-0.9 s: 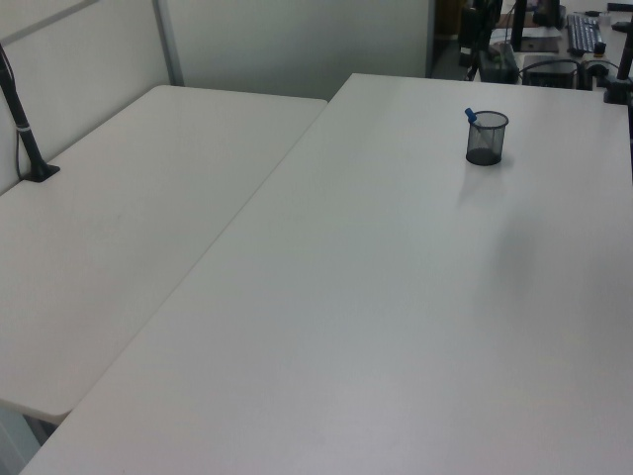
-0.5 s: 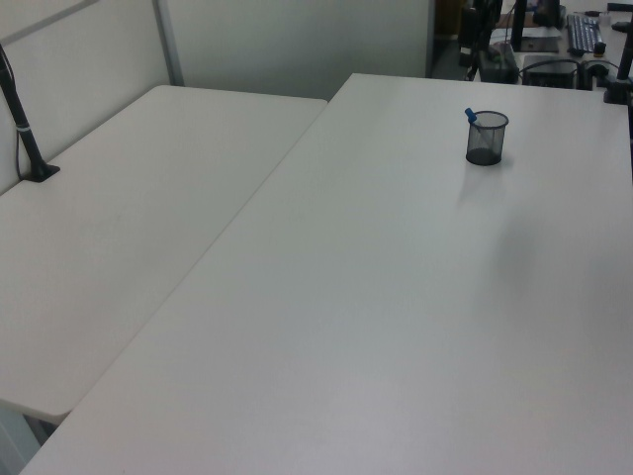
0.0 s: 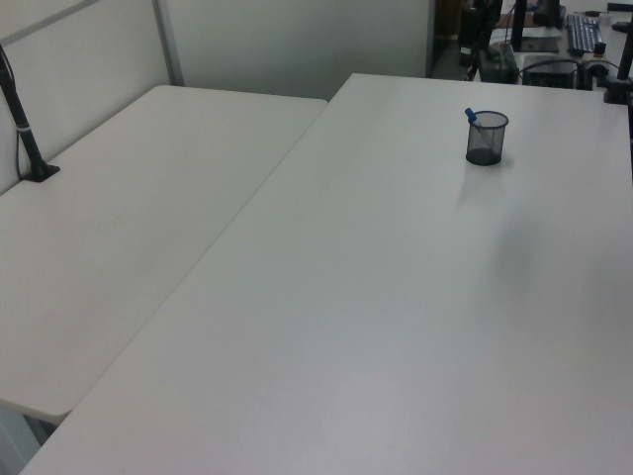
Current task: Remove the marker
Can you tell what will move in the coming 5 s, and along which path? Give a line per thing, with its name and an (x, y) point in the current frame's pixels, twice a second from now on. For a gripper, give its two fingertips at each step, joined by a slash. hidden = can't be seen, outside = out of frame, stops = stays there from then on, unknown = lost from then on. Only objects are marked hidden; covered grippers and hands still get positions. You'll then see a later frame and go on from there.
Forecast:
blue and white marker: (482, 135) (482, 135) (482, 135) (482, 135) (482, 135) (482, 135) (482, 136) (485, 102) (484, 86) (474, 112) (460, 179)
gripper: (480, 50)/(464, 66) (488, 42)/(475, 59) (499, 40)/(495, 59) (486, 73)/(480, 95) (473, 94)/(467, 116) (469, 107)/(463, 123) (466, 115)/(464, 119) (463, 93)/(461, 97) (475, 36)/(473, 39) (446, 88)/(444, 91) (432, 161)/(430, 164)

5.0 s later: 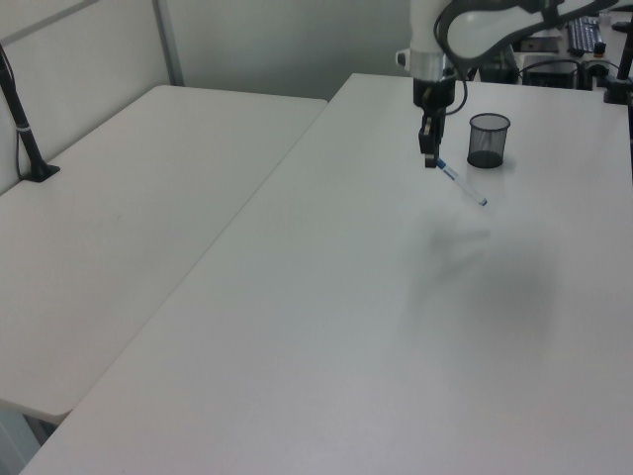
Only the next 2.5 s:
blue and white marker: (460, 180) (445, 211) (439, 227) stops
gripper: (431, 162)/(430, 166) (414, 199)/(411, 203) (410, 203)/(403, 212) (409, 173)/(392, 193) (458, 95)/(438, 111) (506, 52)/(486, 64)

